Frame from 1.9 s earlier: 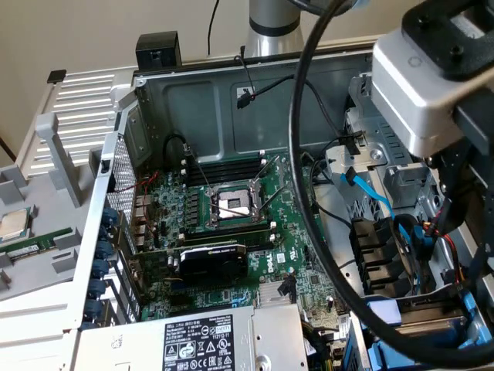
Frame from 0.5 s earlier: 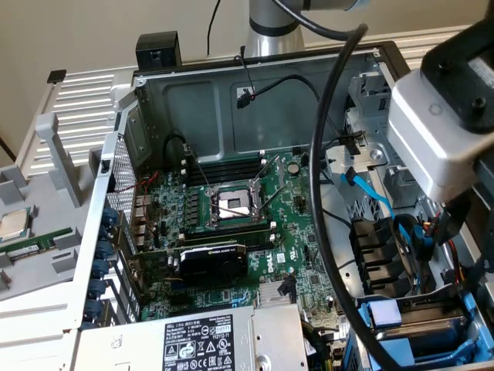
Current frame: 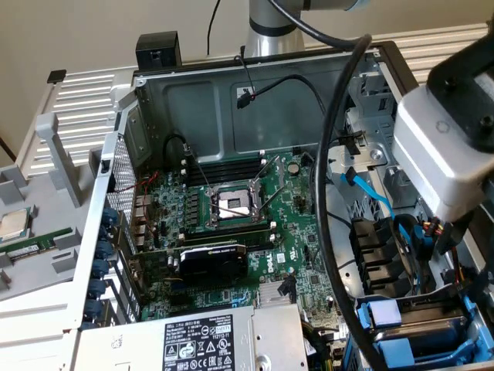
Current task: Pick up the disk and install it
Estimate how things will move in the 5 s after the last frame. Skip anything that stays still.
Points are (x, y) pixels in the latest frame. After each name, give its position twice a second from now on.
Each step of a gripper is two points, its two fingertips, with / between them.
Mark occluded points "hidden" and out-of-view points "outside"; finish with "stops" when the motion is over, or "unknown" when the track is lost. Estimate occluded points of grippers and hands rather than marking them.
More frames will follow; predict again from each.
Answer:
black robot gripper: (438, 252)/(469, 298) (444, 256)/(473, 300) (449, 260)/(477, 302) (452, 264)/(479, 303) (452, 264)/(477, 303) (451, 265)/(475, 303) (448, 266)/(472, 303) (444, 266)/(468, 304) (439, 266)/(464, 303) stops

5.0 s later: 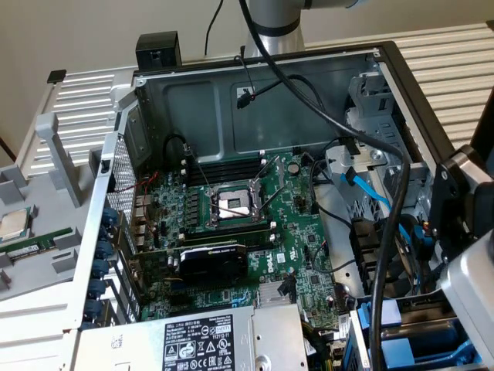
black robot gripper: (438, 267)/(463, 304) (436, 271)/(460, 305) (435, 273)/(458, 306) (436, 273)/(458, 306) (436, 273)/(458, 305) (436, 273)/(457, 305) (435, 272)/(456, 304) (433, 271)/(455, 303) (431, 271)/(453, 303) stops

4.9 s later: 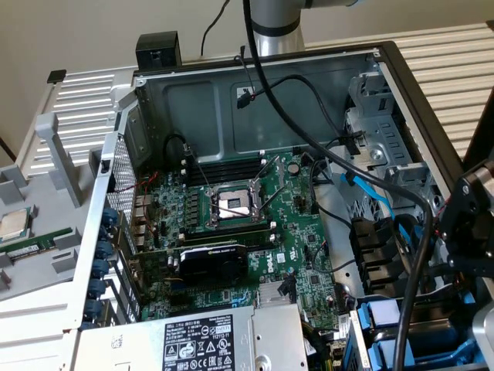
black robot gripper: (428, 271)/(450, 301) (428, 270)/(450, 301) (428, 269)/(449, 300) (427, 268)/(448, 299) (428, 268)/(449, 299) (428, 268)/(450, 299) (429, 269)/(450, 299) (430, 272)/(449, 299) (436, 285)/(445, 300) (438, 291)/(444, 300) (438, 291)/(444, 300)

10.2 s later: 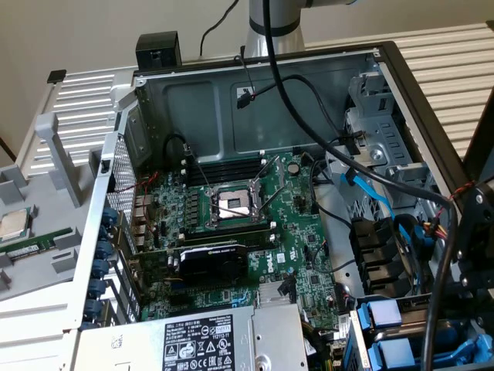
drive cable with black connector: (443, 267) (443, 267) (443, 267) (443, 267) (443, 267) (443, 267) (443, 266) (442, 263) (439, 258) (433, 248) (431, 246)
black robot gripper: (442, 296)/(447, 305) (441, 296)/(446, 304) (441, 296)/(446, 304) (440, 295)/(445, 304) (440, 295)/(445, 304) (440, 296)/(445, 304) (440, 295)/(445, 304) (439, 292)/(445, 301) (439, 287)/(444, 296) (437, 278)/(443, 287) (435, 276)/(441, 285)

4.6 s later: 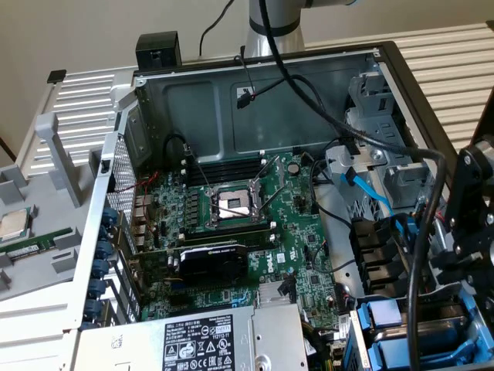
drive cable with black connector: (432, 247) (430, 246) (428, 245) (427, 245) (426, 245) (425, 247) (427, 249) (430, 253) (432, 256) stops

